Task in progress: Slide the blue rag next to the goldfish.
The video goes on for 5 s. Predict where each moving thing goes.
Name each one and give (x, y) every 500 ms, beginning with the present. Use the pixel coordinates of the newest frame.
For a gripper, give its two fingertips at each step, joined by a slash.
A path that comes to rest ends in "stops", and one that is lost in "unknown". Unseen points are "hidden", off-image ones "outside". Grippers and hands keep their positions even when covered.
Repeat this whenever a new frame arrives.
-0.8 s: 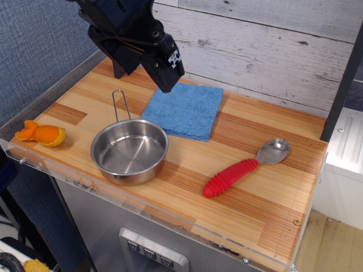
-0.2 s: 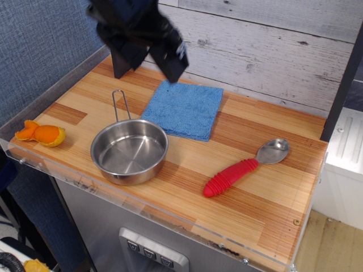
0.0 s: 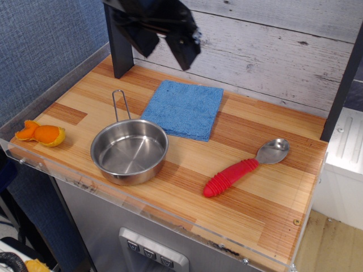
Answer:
blue rag: (183, 110) (183, 110) (183, 110) (183, 110) (183, 110) (183, 110) (173, 110) (160, 108) (136, 108) (96, 117) (83, 122)
orange plush goldfish: (42, 134) (42, 134) (42, 134) (42, 134) (42, 134) (42, 134) (42, 134) (42, 134) (42, 134) (36, 136) (32, 137)
black robot gripper: (146, 57)/(185, 70) (159, 68)/(196, 81) (167, 77)/(202, 90) (168, 88)/(202, 99) (177, 96)/(210, 106) (179, 101)/(211, 111) (166, 105)/(197, 116) (152, 105)/(183, 115) (129, 104)/(160, 113) (90, 113)/(123, 120) (74, 121)/(108, 126)

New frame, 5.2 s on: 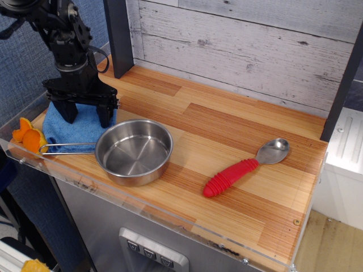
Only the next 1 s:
black robot gripper: (71, 123)/(105, 128) (83, 73)/(120, 76) (83, 12)/(125, 11)

